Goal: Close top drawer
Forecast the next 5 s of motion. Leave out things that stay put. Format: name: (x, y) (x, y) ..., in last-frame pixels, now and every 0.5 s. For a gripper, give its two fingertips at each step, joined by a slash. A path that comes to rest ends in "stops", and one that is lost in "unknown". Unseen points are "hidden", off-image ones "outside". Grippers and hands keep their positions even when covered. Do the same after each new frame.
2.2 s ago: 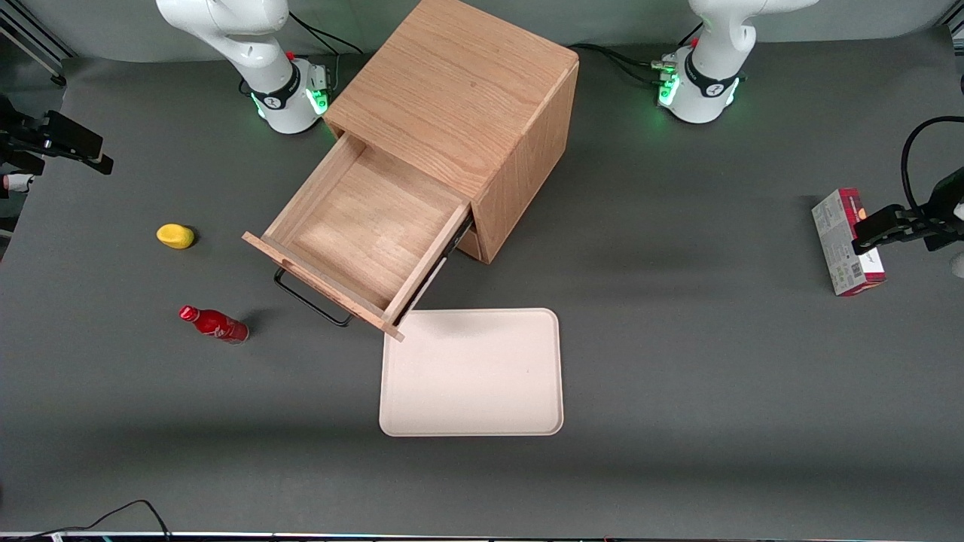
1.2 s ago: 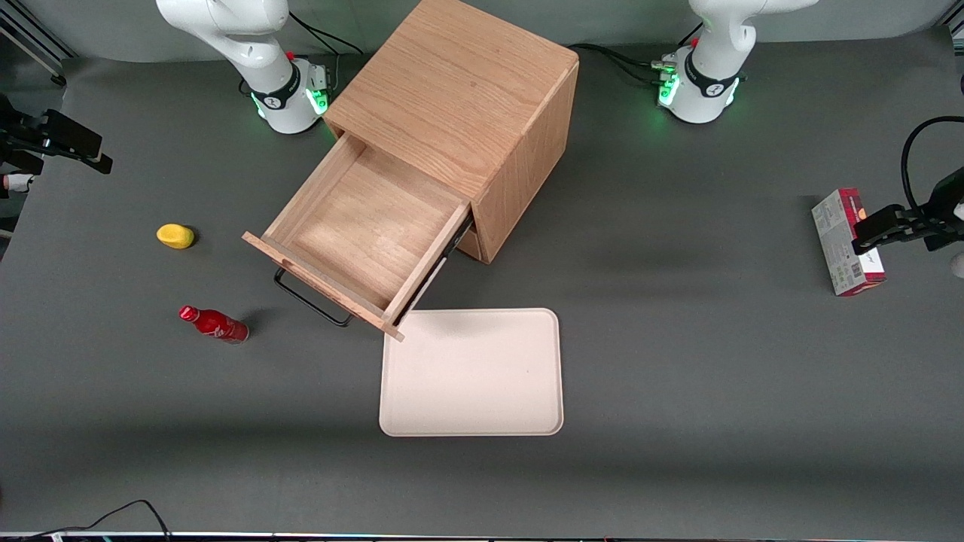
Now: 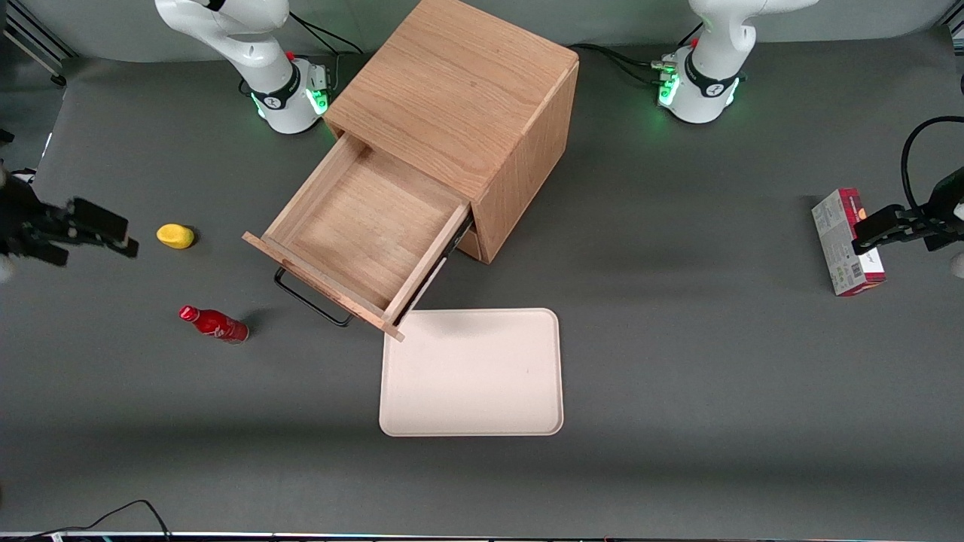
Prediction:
gripper: (72, 263)/(136, 255) (73, 274)/(139, 260) (92, 286)/(151, 236) (128, 289)/(174, 232) (160, 289)/(197, 230) (190, 293)/(214, 236) (196, 284)/(220, 229) (209, 301)/(232, 250) (239, 331)/(264, 287) (259, 331)/(286, 290) (270, 333)/(297, 294)

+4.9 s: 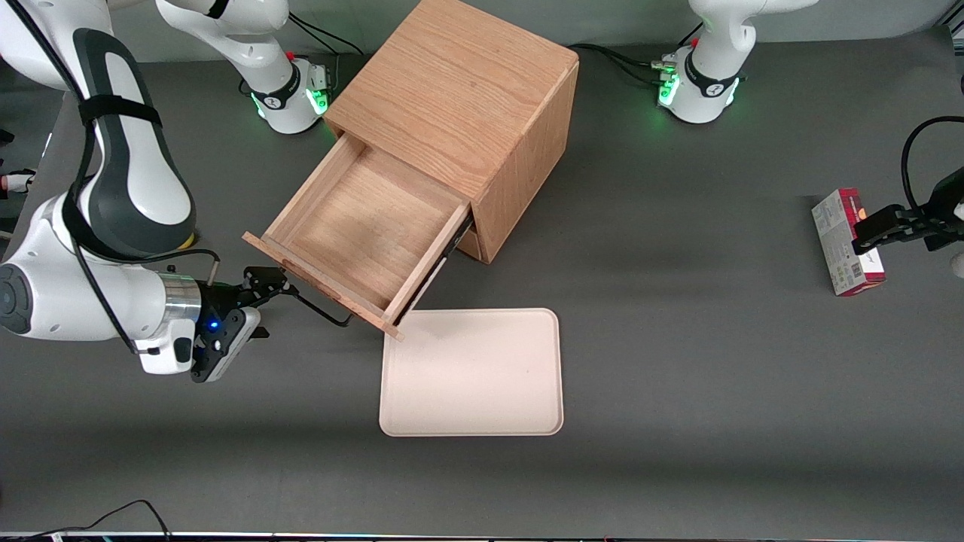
wooden top drawer: (366, 232) (366, 232) (366, 232) (366, 232) (370, 227) (378, 217) (384, 209) (391, 199) (398, 190) (402, 185) (408, 176)
gripper: (268, 331)/(295, 292) (276, 336)/(304, 299) (280, 333)/(308, 298) (291, 332)/(320, 298) (294, 329)/(324, 296) (305, 313)/(335, 281) (306, 300)/(336, 268) (316, 288)/(346, 256) (323, 277)/(353, 245) (326, 271)/(357, 240) (337, 262)/(368, 231)

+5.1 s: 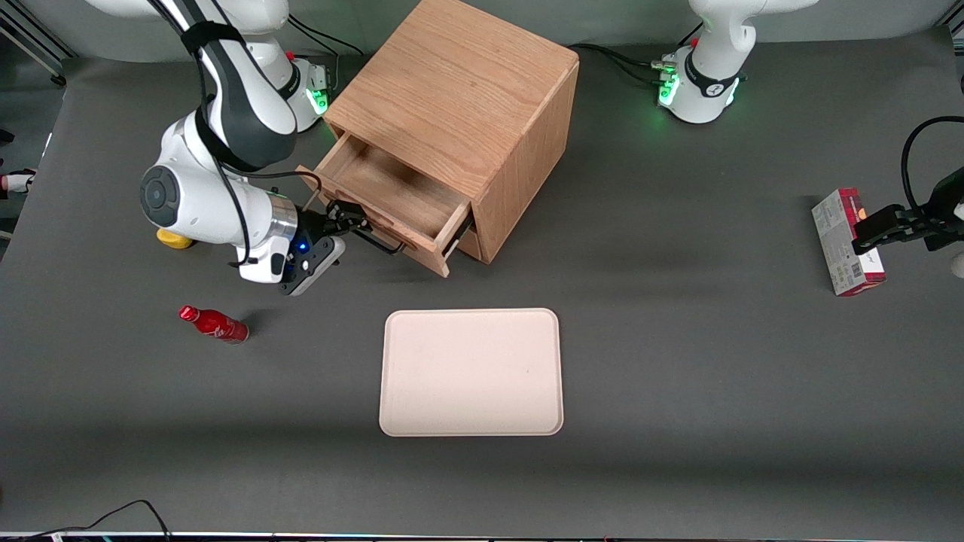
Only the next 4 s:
wooden top drawer: (410, 175) (418, 163) (426, 154) (433, 145) stops
gripper: (338, 259)/(369, 229) (348, 244)/(379, 213) (356, 234)/(388, 204) (367, 223)/(399, 194) (370, 215)/(402, 186) (368, 214)/(401, 185) (364, 212)/(397, 180) (294, 185)/(339, 151) (107, 126)/(173, 111)

